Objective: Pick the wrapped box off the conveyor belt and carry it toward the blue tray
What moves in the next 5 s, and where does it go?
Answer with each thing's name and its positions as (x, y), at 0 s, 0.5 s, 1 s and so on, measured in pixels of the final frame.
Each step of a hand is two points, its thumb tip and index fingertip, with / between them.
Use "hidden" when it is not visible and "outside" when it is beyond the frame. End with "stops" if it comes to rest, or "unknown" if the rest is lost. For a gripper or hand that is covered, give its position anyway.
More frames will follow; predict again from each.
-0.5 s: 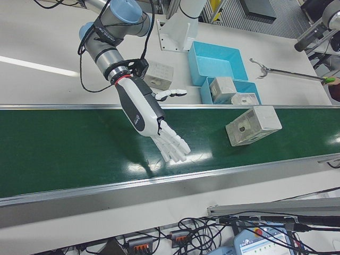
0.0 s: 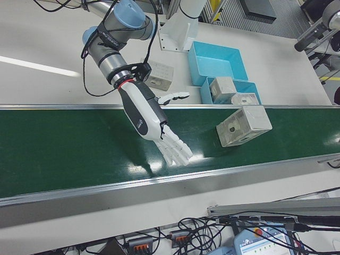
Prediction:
large plastic-wrapped box: (244, 126) (237, 126) (230, 126) (223, 127) (214, 127) (206, 127) (197, 128) (188, 128) (178, 128) (169, 128) (162, 128)
small white box: (244, 101) (244, 101) (244, 101) (244, 101) (244, 101) (243, 101) (241, 101) (240, 102) (239, 104) stops
metal reacher tool with green handle: hidden hidden hidden (291, 85) (282, 83) (286, 85) (290, 87) (294, 88) (295, 87) (296, 87) (294, 90)
white five-fingered robot hand: (189, 95)/(192, 155) (175, 85)/(171, 148) (161, 75)/(150, 141) (143, 62)/(120, 132) (123, 42)/(74, 124) (136, 63)/(91, 144) (149, 83)/(108, 164) (160, 98)/(125, 179) (166, 91)/(140, 169) (171, 87)/(153, 161) (169, 92)/(154, 159)
human hand: outside outside outside (324, 83)/(319, 90) (320, 90)/(314, 95) outside outside outside outside outside outside

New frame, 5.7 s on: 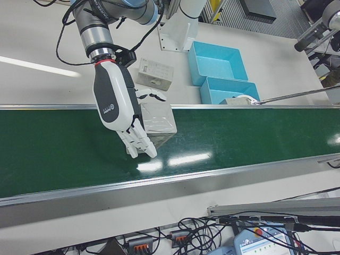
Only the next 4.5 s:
large plastic-wrapped box: (151, 127) (179, 105) (206, 83) (228, 65) (231, 66) (231, 69) (220, 83) (224, 95) (229, 98) (232, 97)
small white box: (235, 104) (268, 100) (302, 95) (328, 91) (328, 92) (328, 92) (328, 92) (328, 92) (330, 95) (333, 100)
metal reacher tool with green handle: (292, 96) (292, 87) (292, 79) (293, 72) (295, 68) (296, 66) (295, 68) (291, 70) stops
white five-fingered robot hand: (166, 99)/(156, 156) (190, 77)/(187, 125) (214, 54)/(218, 95) (234, 36)/(244, 71) (238, 40)/(245, 73) (241, 44)/(247, 78) (236, 46)/(248, 89) (242, 45)/(256, 87) (239, 39)/(253, 82) (227, 32)/(242, 77)
human hand: outside outside outside outside outside outside outside (329, 78)/(327, 81) (326, 83)/(324, 86) (321, 92)/(319, 96)

